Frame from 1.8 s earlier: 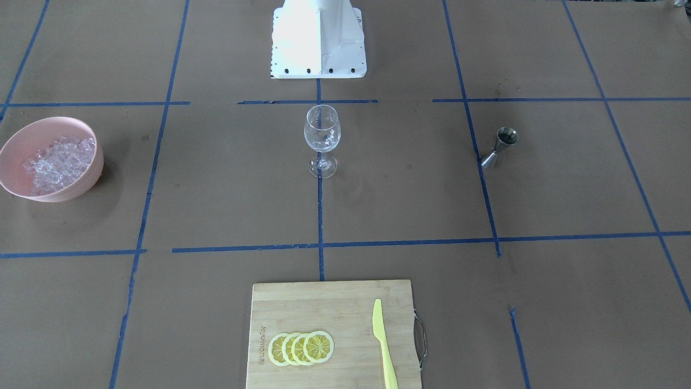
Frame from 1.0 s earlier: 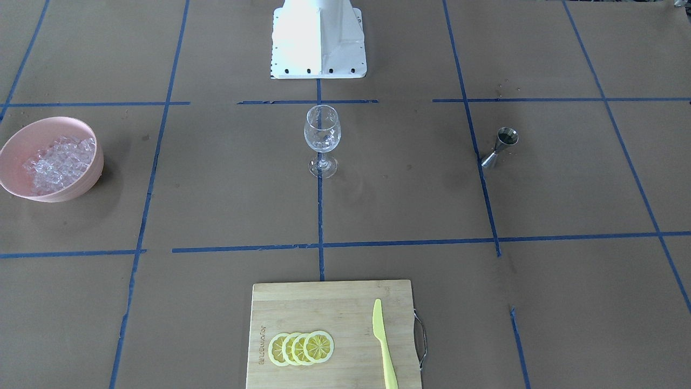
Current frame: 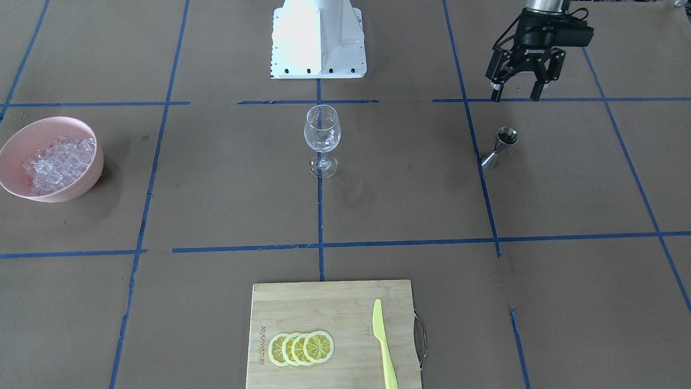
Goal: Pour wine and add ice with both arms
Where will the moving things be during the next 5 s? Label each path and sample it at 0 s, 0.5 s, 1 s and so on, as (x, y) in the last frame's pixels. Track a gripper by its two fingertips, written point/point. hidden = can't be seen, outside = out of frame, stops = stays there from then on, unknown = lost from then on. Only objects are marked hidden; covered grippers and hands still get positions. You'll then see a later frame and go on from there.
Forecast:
robot's left gripper: (529, 101)/(493, 103) (517, 103)/(482, 109) (515, 128)/(481, 136) (514, 140)/(481, 148) (519, 150)/(488, 159) (523, 156)/(497, 163) (519, 159)/(496, 166) (516, 159)/(494, 165) (513, 161)/(495, 166) (506, 161)/(499, 163) (504, 154)/(497, 156)

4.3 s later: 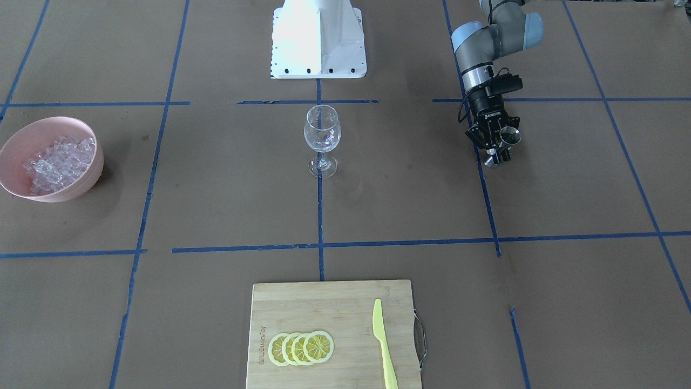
steel jigger: (502, 146) (500, 139) (498, 132) (479, 120) (454, 107) (422, 95) (397, 92) (374, 93) (358, 94) (359, 96) (361, 98)
robot's left gripper: (508, 163)/(501, 165) (505, 157)/(498, 159) (501, 146)/(493, 148) (485, 135)/(475, 136) (460, 131)/(450, 131) (432, 121)/(420, 122) (385, 112)/(374, 112) (368, 119)/(357, 118) (362, 120)/(352, 119) (367, 122)/(357, 122) (369, 122)/(360, 123)
robot's right gripper: outside outside outside outside (2, 146)/outside (19, 153)/outside (28, 156)/outside stops

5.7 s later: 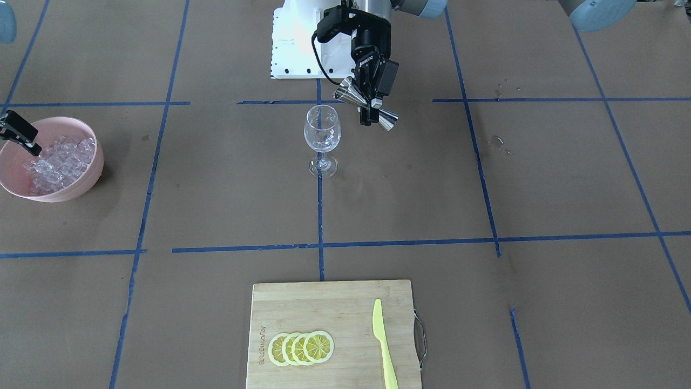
steel jigger: (365, 104) (367, 106) (369, 106) (367, 103) (364, 100) (362, 97) (366, 95) (370, 94) (375, 92) (430, 96) (471, 96)
robot's left gripper: (373, 125)/(367, 127) (376, 127)/(370, 130) (377, 126)/(372, 129) (375, 122)/(371, 126) (372, 117)/(369, 122) (368, 116)/(366, 121) (367, 114)/(365, 119) (367, 111)/(364, 116) (385, 111)/(380, 116) (444, 116)/(436, 121) (489, 113)/(480, 118)
robot's right gripper: (29, 158)/outside (29, 159)/outside (29, 160)/outside (28, 161)/outside (30, 162)/outside (32, 166)/outside (32, 167)/outside (32, 167)/outside (32, 168)/outside (29, 174)/outside (52, 176)/(11, 176)

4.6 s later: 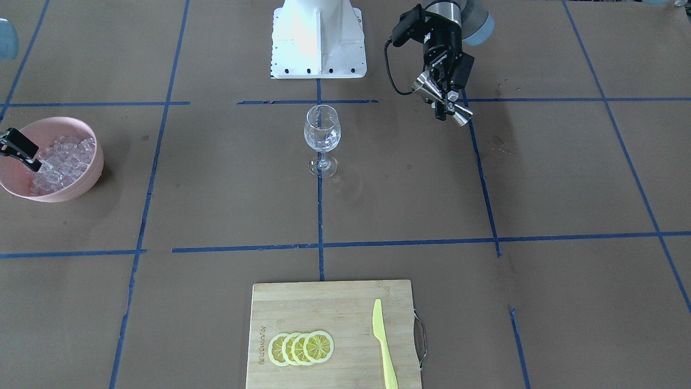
steel jigger: (442, 97) (476, 95) (481, 96) (482, 96) (482, 96) (491, 100) (502, 104) (510, 107) (481, 93) (469, 88) (480, 95)
clear ice cube: (44, 168) (44, 168) (44, 168) (44, 168) (44, 168) (45, 159) (45, 149) (45, 140) stops
robot's left gripper: (453, 115)/(445, 120) (491, 113)/(482, 118) (494, 113)/(485, 118) (495, 113)/(485, 118) (495, 114)/(486, 119) (505, 120)/(495, 124) (528, 119)/(518, 123) (518, 127)/(508, 129) (475, 115)/(466, 112) (458, 107)/(451, 103) (471, 118)/(463, 115)
robot's right gripper: (31, 174)/outside (53, 176)/(12, 175) (57, 173)/(21, 172) (53, 174)/(31, 173) (46, 173)/(35, 173) (41, 161)/(30, 161) (43, 152)/(32, 153) (49, 145)/(38, 146) stops

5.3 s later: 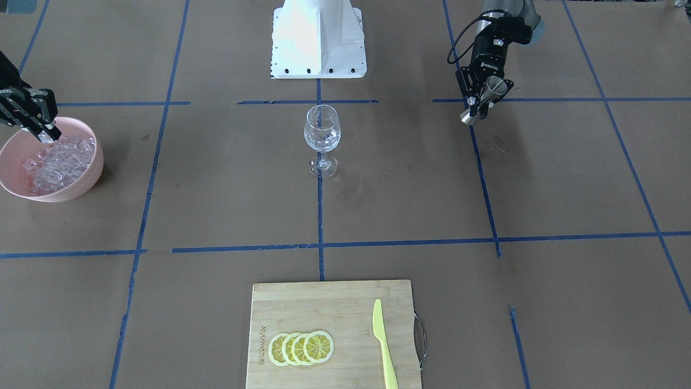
steel jigger: (486, 98) (490, 106) (494, 114) (499, 122) (499, 123) (499, 123) (497, 124) stops
clear ice cube: (45, 137) (44, 132) (43, 127) (42, 121) (42, 120) (43, 120) (73, 111) (105, 101) (140, 91) (175, 80) (198, 77)
robot's left gripper: (487, 120)/(479, 118) (499, 123)/(491, 122) (497, 130)/(488, 129) (499, 141)/(491, 141) (499, 142)/(490, 142) (497, 143)/(489, 142) (495, 143)/(487, 142) (494, 143)/(486, 142) (495, 144)/(486, 143) (497, 145)/(485, 144) (504, 145)/(481, 143)
robot's right gripper: (49, 143)/(38, 144) (51, 133)/(40, 134) (48, 127)/(38, 129) (47, 126)/(36, 129) (46, 126)/(35, 128) (51, 122)/(41, 125) (84, 113)/(75, 117) (118, 101)/(109, 106) (159, 88)/(150, 94) (187, 79)/(177, 86) (209, 75)/(199, 82)

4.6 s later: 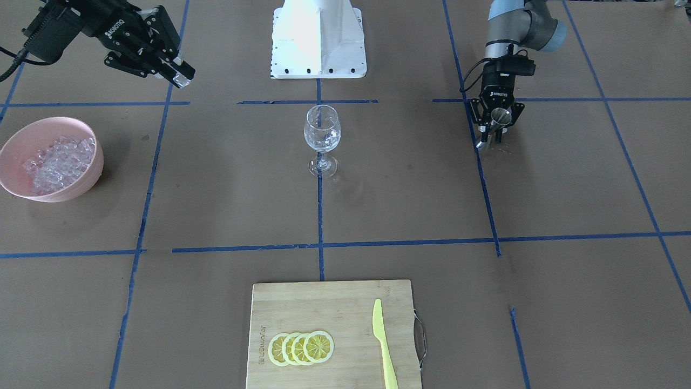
clear ice cube: (180, 79) (201, 77) (225, 76) (255, 76) (286, 77) (300, 84) (310, 92) (319, 101) (325, 112) (324, 121) (323, 129)
robot's left gripper: (497, 145)/(485, 144) (506, 144)/(478, 142) (507, 139)/(473, 134) (508, 123)/(473, 118) (512, 108)/(479, 102) (519, 78)/(485, 71) (523, 56)/(487, 51) (525, 55)/(489, 50) (526, 53)/(490, 49) (528, 55)/(491, 50) (558, 74)/(518, 66)
robot's right gripper: (190, 78)/(181, 85) (212, 74)/(203, 82) (231, 75)/(222, 82) (257, 78)/(248, 85) (293, 76)/(283, 83) (316, 77)/(307, 83) (326, 89)/(316, 94) (324, 103)/(314, 108) (331, 104)/(320, 110) (339, 96)/(306, 112) (314, 98)/(273, 115)

